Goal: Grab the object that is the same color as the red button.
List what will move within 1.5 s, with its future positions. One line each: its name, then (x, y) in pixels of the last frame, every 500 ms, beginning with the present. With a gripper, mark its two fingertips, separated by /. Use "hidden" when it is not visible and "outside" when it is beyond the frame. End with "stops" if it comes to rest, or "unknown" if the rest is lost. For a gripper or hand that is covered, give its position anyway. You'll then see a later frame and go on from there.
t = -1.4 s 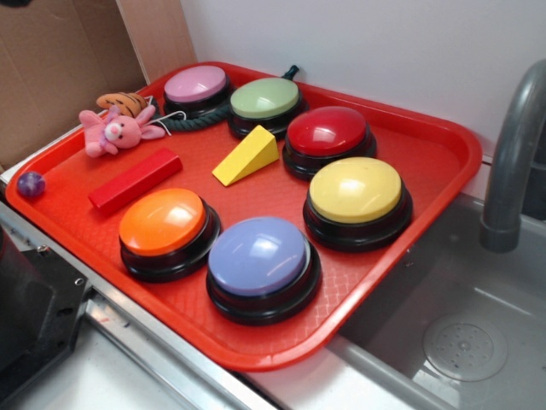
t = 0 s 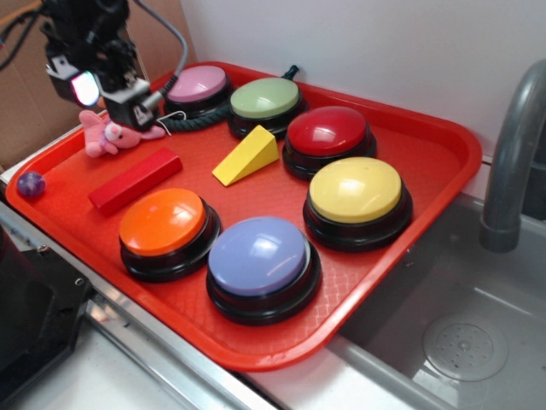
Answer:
robot's right gripper: (92, 102)/(138, 120) (111, 141)/(157, 156) (130, 171)/(172, 184) (132, 174)/(164, 184)

